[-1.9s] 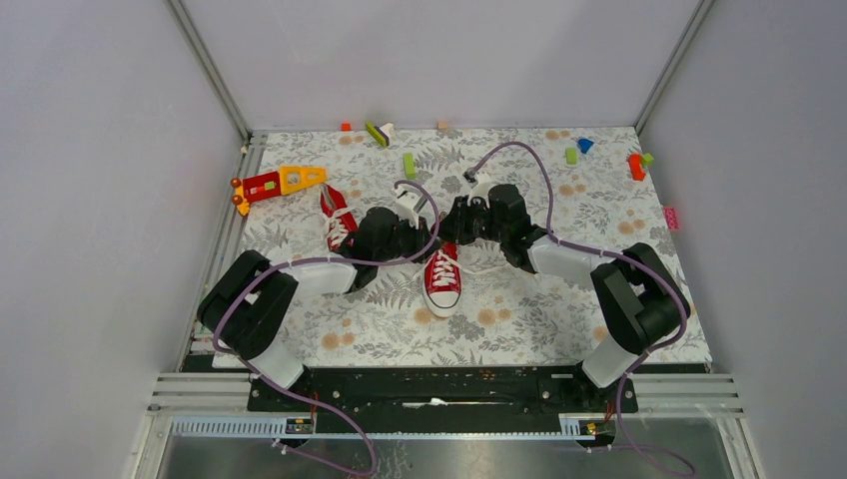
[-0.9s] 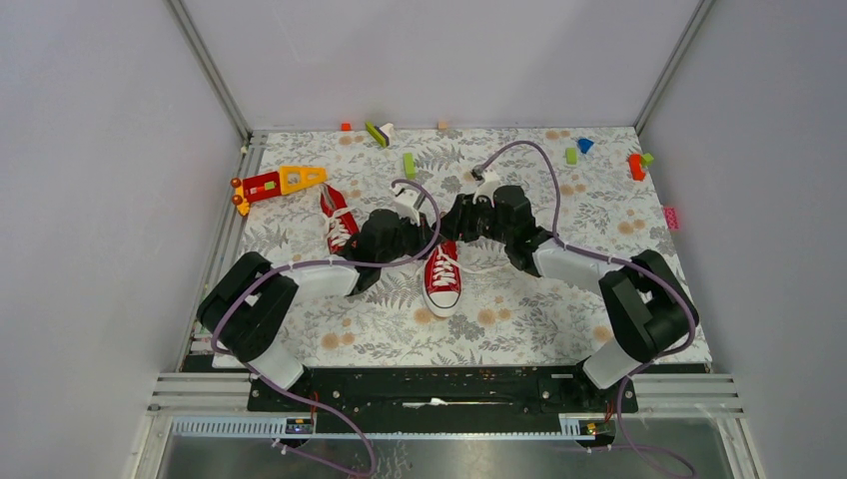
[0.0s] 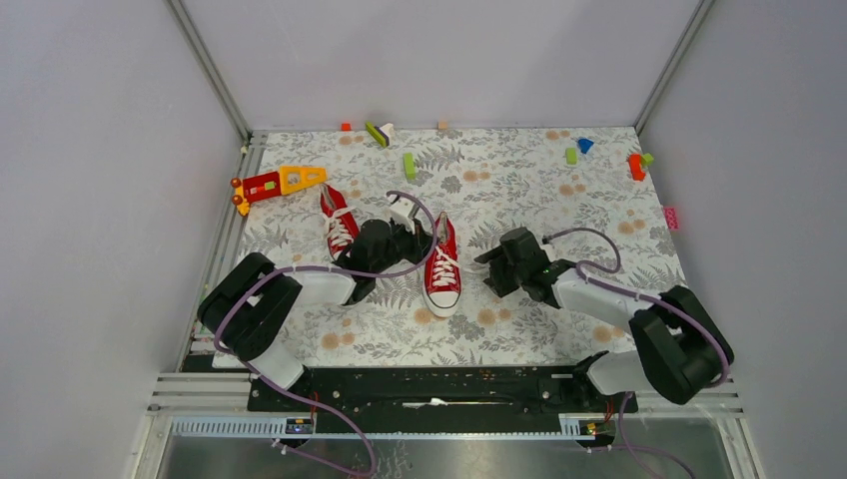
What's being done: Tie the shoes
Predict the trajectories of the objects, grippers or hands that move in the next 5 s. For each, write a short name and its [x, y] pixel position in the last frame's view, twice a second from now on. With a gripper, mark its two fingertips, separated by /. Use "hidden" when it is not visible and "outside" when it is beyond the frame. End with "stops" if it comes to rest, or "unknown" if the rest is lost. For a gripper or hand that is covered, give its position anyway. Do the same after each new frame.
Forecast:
robot's right gripper: [477, 259]/[485, 278] [468, 267]/[468, 269] [486, 249]/[486, 249] [462, 230]/[462, 230] [448, 226]/[449, 226] [447, 226]/[450, 229] [444, 225]/[448, 229] [444, 228]/[448, 232] stops

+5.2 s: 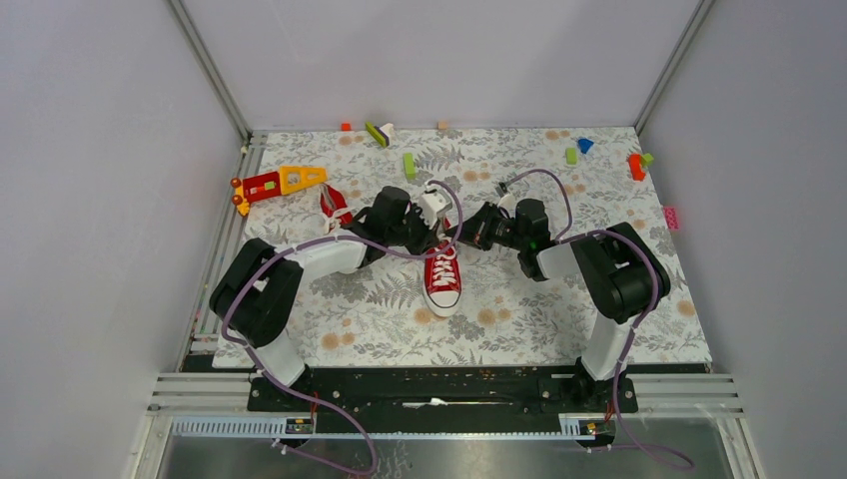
robot's left gripper: [438, 241]/[439, 242] [441, 243]/[441, 243] [444, 242]/[444, 242] [439, 239]/[444, 245] [391, 209]/[422, 217] [425, 210]/[445, 204] [438, 232]/[453, 226] [448, 232]/[449, 231] [432, 231]/[434, 230] [423, 237]/[424, 237] [417, 239]/[426, 235]

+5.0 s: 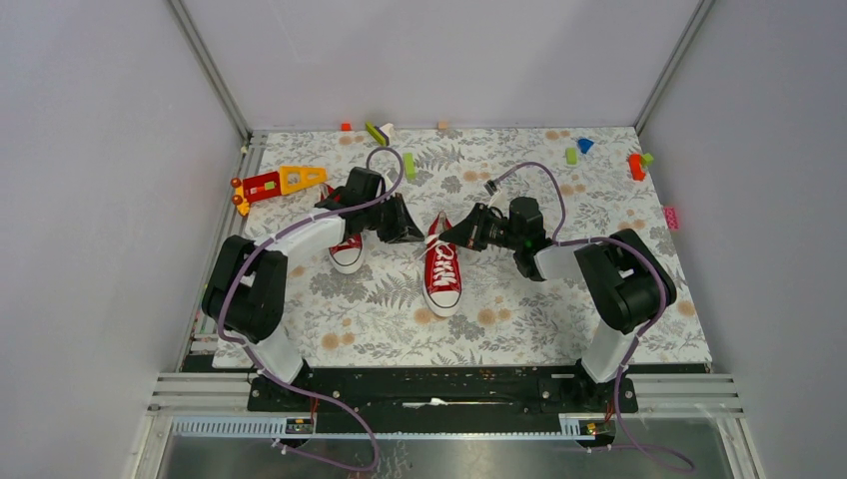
robot's left gripper: [420, 238]/[423, 237] [414, 226]/[425, 221] [422, 229]/[432, 222] [433, 229]/[433, 229] [425, 235]/[425, 235] [428, 247]/[428, 247] [431, 245]/[431, 245] [437, 249]/[438, 249] [438, 253]/[441, 253] [431, 252]/[434, 252] [431, 248]/[432, 248]

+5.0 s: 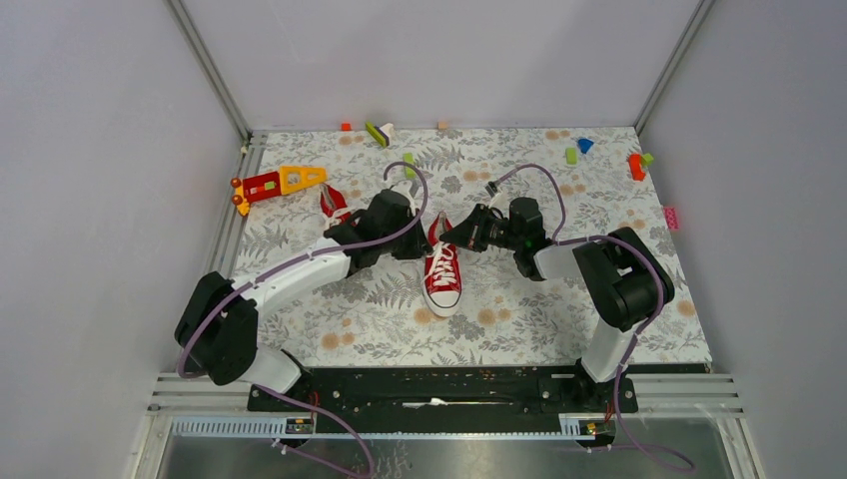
robot's left gripper: [431, 249]/[431, 249] [446, 245]/[446, 245] [451, 257]/[451, 257] [449, 252]/[449, 252] [450, 247]/[450, 247] stops
robot's right gripper: [441, 237]/[441, 237] [441, 237]/[441, 237] [441, 238]/[441, 238] [441, 238]/[441, 238] [442, 236]/[442, 236] [442, 233]/[442, 233] [447, 238]/[447, 238] [447, 235]/[448, 235] [448, 230]/[460, 234] [458, 250]/[463, 251] [450, 249]/[454, 250]

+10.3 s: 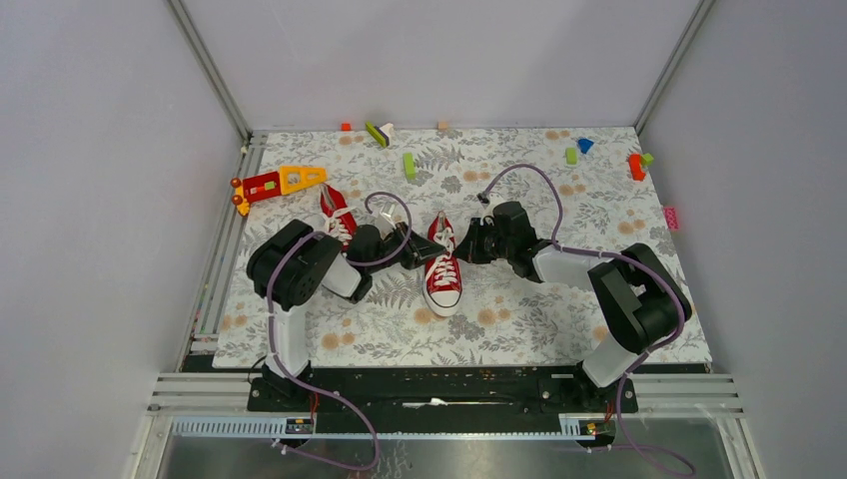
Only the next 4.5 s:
robot's left gripper: [444, 248]/[445, 247] [434, 252]/[436, 250] [430, 237]/[441, 236] [445, 228]/[459, 229] [448, 228]/[449, 228] [447, 231]/[448, 231] [446, 233]/[447, 233] [430, 250]/[430, 250] [426, 245]/[426, 245] [421, 240]/[421, 240]
robot's right gripper: [454, 252]/[454, 252] [455, 252]/[455, 252] [455, 252]/[455, 252] [455, 252]/[455, 252] [454, 252]/[456, 252] [454, 248]/[455, 248] [459, 247]/[459, 247] [465, 249]/[465, 249] [470, 256]/[470, 256] [476, 258]/[476, 258]

